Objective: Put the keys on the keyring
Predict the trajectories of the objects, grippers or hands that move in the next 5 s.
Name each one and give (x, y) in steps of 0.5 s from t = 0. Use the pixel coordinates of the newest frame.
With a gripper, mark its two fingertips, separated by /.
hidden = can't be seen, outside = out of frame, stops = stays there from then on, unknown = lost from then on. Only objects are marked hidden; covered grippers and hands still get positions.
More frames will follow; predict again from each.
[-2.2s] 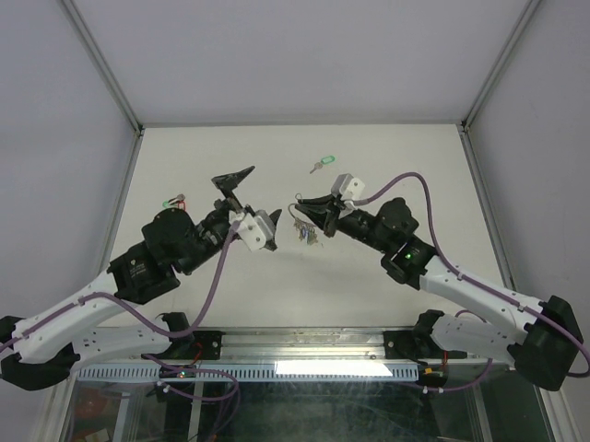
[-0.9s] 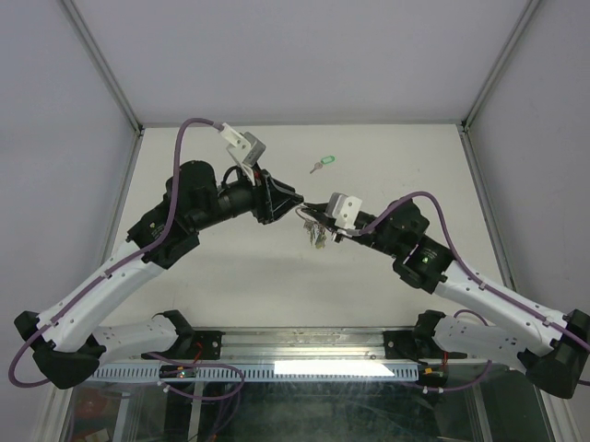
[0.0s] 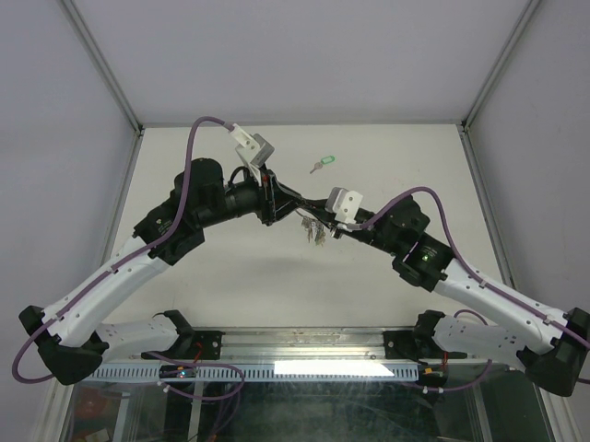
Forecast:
large keyring with bunch of keys: (313, 224) (312, 223) (303, 227) (306, 224) (312, 225) (324, 224) (340, 229) (357, 229) (367, 229) (363, 234) (361, 235)
robot's left gripper: (302, 197)/(306, 200) (303, 197)/(304, 198) (302, 197)/(303, 197) (302, 196)/(303, 197) (295, 189)/(305, 198) (271, 167)/(284, 173) (277, 173)/(300, 180) (301, 170)/(319, 176) (306, 163)/(320, 170) (312, 162)/(324, 170) (316, 160)/(324, 166)
robot's right gripper: (301, 202)/(301, 201) (301, 202)/(301, 201) (296, 202)/(301, 192) (295, 200)/(299, 193) (299, 196)/(299, 196) (309, 202)/(309, 202) (338, 200)/(339, 200) (366, 199)/(366, 199) (361, 203)/(361, 203) (356, 208)/(357, 208) (354, 209)/(355, 209)

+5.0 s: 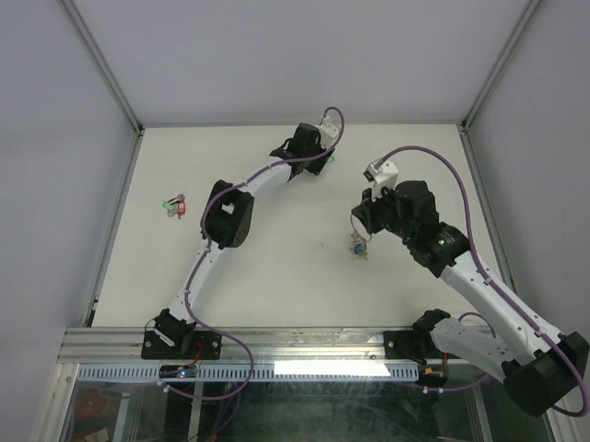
large keyring with bunch of keys: (360, 235) (360, 235) (361, 234) (355, 234) (321, 246) (303, 252) (316, 255) (328, 253) (325, 249) (324, 249) hidden
key with green tag: (323, 164) (323, 164) hidden (305, 175) (271, 203) (271, 223) (282, 224) (296, 226) (297, 227) stops
robot's left gripper: (316, 160)/(324, 166) (322, 163)/(323, 164) (319, 157)/(320, 157) (305, 169)/(306, 170) (270, 193)/(271, 194) (268, 214)/(269, 216) (286, 223)/(286, 225) (294, 215)/(294, 216) (297, 218)/(297, 220) stops
robot's right gripper: (354, 209)/(355, 209) (354, 209)/(354, 209) (357, 208)/(357, 208) (355, 210)/(355, 210) (306, 233)/(306, 232) (291, 223)/(292, 223) (305, 228)/(305, 228) (317, 234)/(317, 234) (314, 235)/(315, 234) stops

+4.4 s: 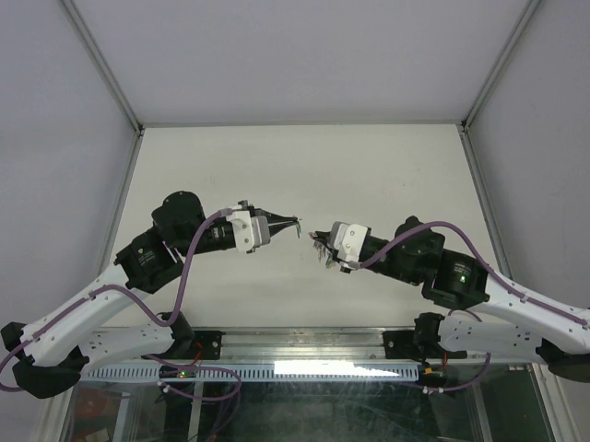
large keyring with bunch of keys: (324, 249) hidden hidden hidden hidden (344, 253) (335, 254) (325, 256) (322, 257) stops
key with green tag: (299, 228) (299, 230) (298, 253) (297, 270) stops
robot's left gripper: (298, 220)/(299, 222) (299, 221)/(299, 223) (299, 233)/(300, 234) (293, 274)/(294, 274) (284, 259)/(291, 263) (289, 227)/(298, 236) (297, 222)/(304, 230) (308, 230)/(313, 237) (314, 235)/(316, 237) stops
robot's right gripper: (314, 234)/(314, 234) (311, 233)/(312, 232) (324, 226)/(324, 225) (334, 220)/(334, 220) (333, 228)/(333, 228) (334, 233)/(334, 233) (321, 236)/(321, 236) (314, 240)/(315, 240) (312, 239)/(313, 239) (311, 241)/(313, 236) (312, 241)/(315, 233)

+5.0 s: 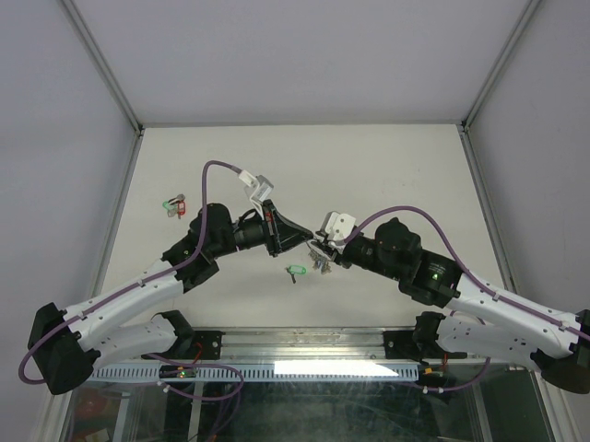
robot's left gripper: (313, 233)/(313, 234) (312, 233)/(313, 233) (312, 232)/(313, 233) (312, 231)/(312, 232) (311, 231)/(312, 233) (304, 221)/(308, 226) (301, 223)/(305, 228) (309, 226)/(313, 233) (315, 231)/(318, 236) stops

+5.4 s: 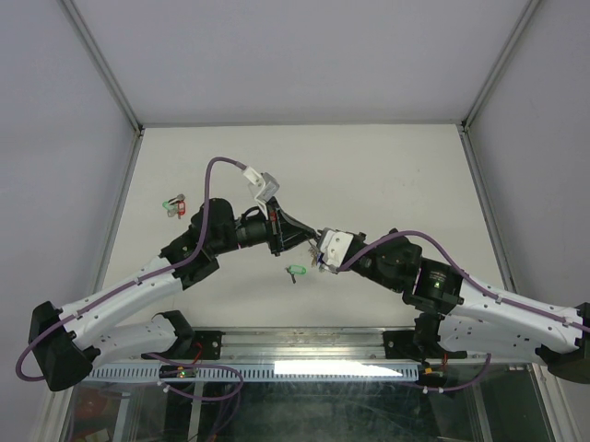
large keyring with bunch of keys: (318, 253) (319, 253) (319, 253) (324, 254) (337, 257) (341, 255) (343, 251) stops
robot's left gripper: (316, 232)/(316, 233) (315, 231)/(315, 232) (315, 231)/(315, 232) (313, 229)/(316, 233) (299, 227)/(307, 234) (280, 260)/(291, 267) (277, 267)/(285, 276) (279, 265)/(286, 274) (285, 265)/(289, 272) (287, 267)/(288, 268) (289, 245)/(289, 246)
robot's right gripper: (315, 236)/(317, 230) (315, 235)/(318, 230) (316, 233)/(316, 232) (317, 233)/(317, 232) (328, 232)/(328, 232) (342, 233)/(342, 232) (339, 235)/(340, 235) (339, 236)/(339, 235) (339, 235)/(339, 235) (340, 234)/(341, 234) (342, 232)/(342, 232)

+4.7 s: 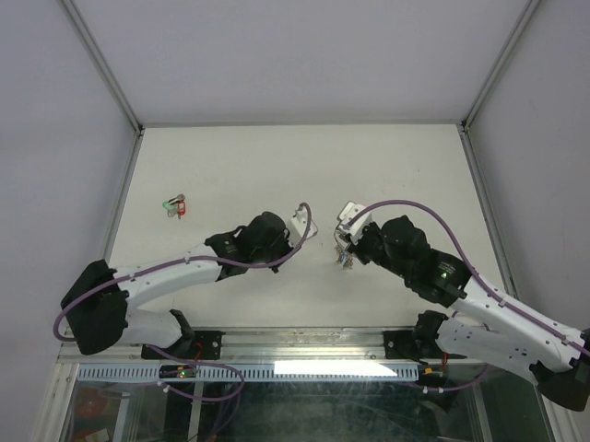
large keyring with bunch of keys: (344, 250) (339, 248) (326, 249) (319, 252) (320, 253) (319, 254) (319, 254) (318, 254) (317, 255) (316, 259) (326, 257)
key with green tag: hidden hidden (299, 237) (308, 242) (310, 245) (308, 243) (307, 244) (306, 243) (304, 247) hidden (258, 242)
robot's left gripper: (290, 254)/(290, 255) (287, 237)/(288, 238) (296, 230)/(297, 231) (304, 235)/(305, 236) (305, 237)/(306, 239) (305, 236)/(306, 238) (305, 235)/(305, 236) (303, 232)/(304, 233) (301, 228)/(302, 229) (297, 222)/(298, 223) (278, 215)/(288, 224)
robot's right gripper: (342, 233)/(342, 233) (337, 234)/(337, 233) (321, 226)/(322, 226) (313, 233)/(313, 233) (312, 234)/(312, 234) (310, 236)/(311, 235) (309, 236)/(310, 235) (309, 236)/(309, 236) (308, 237)/(308, 237) (307, 244)/(308, 244) (318, 236)/(318, 236)

